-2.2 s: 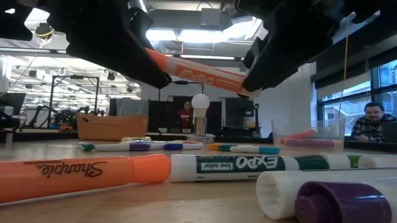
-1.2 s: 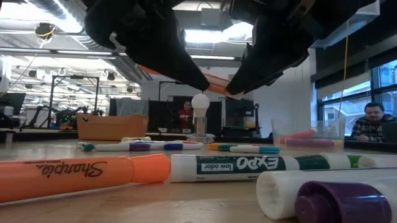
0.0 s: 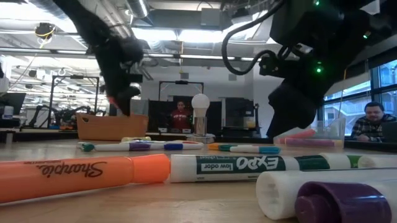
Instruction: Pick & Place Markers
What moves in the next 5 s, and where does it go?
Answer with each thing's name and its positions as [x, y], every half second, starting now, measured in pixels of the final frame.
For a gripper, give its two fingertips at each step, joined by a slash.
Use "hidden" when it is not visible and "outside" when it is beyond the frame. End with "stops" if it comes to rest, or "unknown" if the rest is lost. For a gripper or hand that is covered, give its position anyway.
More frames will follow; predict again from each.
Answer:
orange Sharpie highlighter: [76, 176] [76, 176] [76, 176] [76, 176] [72, 174] [72, 161] [146, 139] [195, 133] [205, 149] [175, 155] [124, 162]
dark green Expo marker: [248, 168] [248, 168] [248, 168] [248, 168] [248, 168] [248, 168] [248, 168] [248, 168] [248, 168] [251, 171] [269, 181]
purple-capped marker: [345, 204] [345, 204] [345, 204] [345, 204] [345, 204] [345, 204] [345, 204] [345, 204] [345, 204] [345, 204] [353, 207]
robot's left gripper: [127, 115]/[128, 116] [118, 118]/[124, 120] [161, 85]/[162, 77] [95, 115]/[68, 81] [101, 179]/[72, 176] [67, 203]/[55, 210] [168, 131]/[167, 132] [224, 146]/[224, 147] [226, 147]/[228, 150] [184, 95]/[186, 99] [144, 76]/[148, 75]
robot's right gripper: [268, 134]/[276, 123] [264, 128]/[273, 120] [275, 133]/[280, 126] [272, 129]/[279, 123] [270, 129]/[276, 124] [270, 129]/[276, 124] [288, 103]/[294, 98] [290, 117]/[292, 114] [254, 124]/[256, 126] [203, 116]/[202, 125] [180, 160]/[181, 158]

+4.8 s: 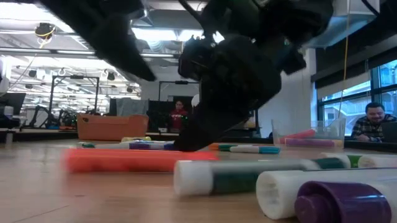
orange Sharpie highlighter: [140, 160] [100, 164] [158, 137] [215, 110] [264, 98] [300, 107] [305, 134] stops
dark green Expo marker: [256, 175] [288, 191] stops
light green Expo marker: [363, 162] [363, 162] [363, 162] [363, 162] [363, 162] [363, 162] [363, 162] [363, 162] [363, 162] [355, 161] [327, 138]
purple Expo marker: [335, 192] [346, 199] stops
purple-capped marker: [345, 204] [365, 210] stops
robot's left gripper: [152, 79]/[155, 80] [137, 72]/[140, 71] [127, 75]/[131, 74] [120, 88]/[125, 89] [124, 98]/[129, 99] [132, 99]/[139, 99] [138, 99]/[143, 100] [168, 109]/[172, 107] [183, 121]/[188, 120] [197, 112]/[201, 110] [200, 115]/[204, 112]
robot's right gripper: [181, 152]/[179, 157] [172, 100]/[167, 110] [170, 170]/[156, 165] [251, 149]/[246, 147] [293, 96]/[294, 94] [313, 110]/[314, 108] [318, 115]/[323, 108] [296, 109]/[301, 108] [383, 106]/[365, 114] outside [350, 161]/[345, 160]

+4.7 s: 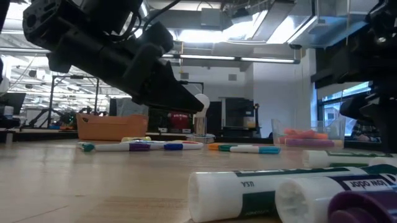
light green Expo marker: [352, 160] [310, 124] [268, 87] [226, 50] [185, 72] [144, 94] [117, 111] [113, 116] hidden hidden hidden
orange Expo marker: [387, 165] [386, 165] [385, 165] [384, 164] [384, 164] [384, 164] [385, 164] [384, 164] [384, 164] [366, 144] [337, 110]
robot's left gripper: [198, 112]/[203, 110] [206, 103]/[211, 100] [221, 58]/[226, 46] [225, 44]/[226, 41] [156, 77]/[157, 78] [128, 94]/[129, 95] [124, 112]/[125, 114] [120, 113]/[120, 115] [127, 93]/[130, 102] [179, 91]/[184, 88] [213, 90]/[218, 84]
robot's right gripper: outside [306, 142]/[304, 142] [237, 69]/[239, 71] [235, 65]/[238, 67] [244, 81]/[252, 82] [250, 86]/[256, 85] [250, 86]/[256, 86] [248, 87]/[255, 87] [263, 105]/[264, 107] outside/[394, 122] outside

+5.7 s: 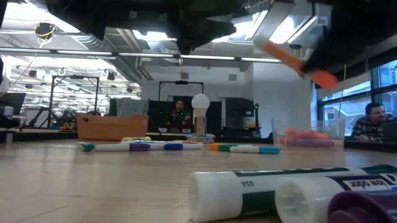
dark green Expo marker: [288, 191] [288, 191] [288, 191] [288, 191] [288, 191] [287, 189] [293, 195] [297, 198] [277, 188] [257, 177] [241, 169]
orange Expo marker: [297, 63] [272, 43] [247, 24] hidden hidden hidden hidden hidden hidden hidden hidden
purple Expo marker: [346, 199] [346, 199] [346, 199] [346, 199] [346, 199] [349, 204] [373, 218] [356, 209] [347, 201] [337, 192] [331, 186]
purple-capped marker: [365, 210] [365, 210] [365, 210] [365, 210] [365, 210] hidden hidden hidden hidden hidden [388, 204]
robot's left gripper: [237, 29]/[242, 8] [238, 30]/[241, 9] [245, 17]/[246, 7] [244, 22]/[244, 19] [243, 35]/[243, 35] [222, 92]/[224, 90] [220, 92]/[224, 90] [219, 95]/[222, 93] [220, 88]/[222, 86] [207, 50]/[206, 45] [224, 51]/[223, 43]
robot's right gripper: [303, 73]/[302, 76] [271, 18]/[269, 24] [248, 32]/[247, 37] [244, 38]/[243, 43] [246, 63]/[246, 63] [391, 93]/[371, 104] outside outside [387, 189]/[375, 184] [260, 106]/[260, 104] [253, 68]/[252, 70]

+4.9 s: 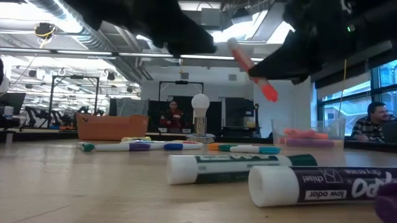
dark green Expo marker: [241, 169] [245, 170] [249, 171] [263, 177] [270, 180] [267, 179] [255, 174] [253, 173] [256, 175] [259, 176] [254, 173]
red Expo marker: [252, 70] [250, 75] [248, 81] [168, 87] hidden hidden hidden hidden hidden hidden hidden
purple Expo marker: [330, 185] [333, 189] [336, 194] [339, 197] stops
robot's left gripper: [217, 50]/[216, 41] [256, 46]/[260, 36] [263, 52]/[263, 50] [158, 82]/[159, 84] [122, 101]/[123, 103] [126, 111]/[127, 114] [192, 97]/[192, 90] [258, 123]/[270, 112] [267, 150]/[276, 137] [274, 134]/[288, 124] [251, 138]/[265, 139]
robot's right gripper: [251, 74]/[251, 75] [256, 57]/[254, 60] [256, 60]/[254, 63] [264, 110]/[268, 113] [259, 97]/[262, 104] [262, 97]/[262, 105] [263, 100]/[264, 110] [264, 103]/[266, 114] [261, 109]/[264, 117] [262, 110]/[265, 118] [265, 110]/[266, 119]

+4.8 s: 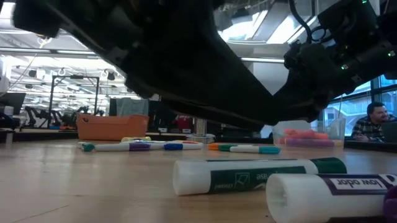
dark green Expo marker: [257, 175] [249, 170] [212, 135] [154, 94] [125, 97] hidden hidden hidden hidden hidden hidden
purple Expo marker: [340, 198] [340, 198] [340, 198] [340, 198] [340, 198] [340, 198] [340, 198] [328, 193] [297, 180] [267, 168] [241, 157]
robot's left gripper: [266, 124]/[282, 116] [232, 190]/[244, 200] [196, 139]/[198, 142] [137, 100]/[138, 102] [116, 103]/[118, 103] [106, 120]/[111, 120] [139, 94]/[143, 91] [150, 93]/[152, 90] [163, 95]/[166, 91] [183, 103]/[187, 99] [227, 121]/[233, 117]
robot's right gripper: [262, 111]/[265, 119] [271, 107]/[270, 117] [282, 115]/[279, 124] [287, 134]/[289, 135] [287, 134]/[288, 134] [312, 141]/[306, 149] outside/[335, 94] outside/[388, 142] outside/[379, 181] [338, 188]/[316, 182] [267, 163]/[263, 160]

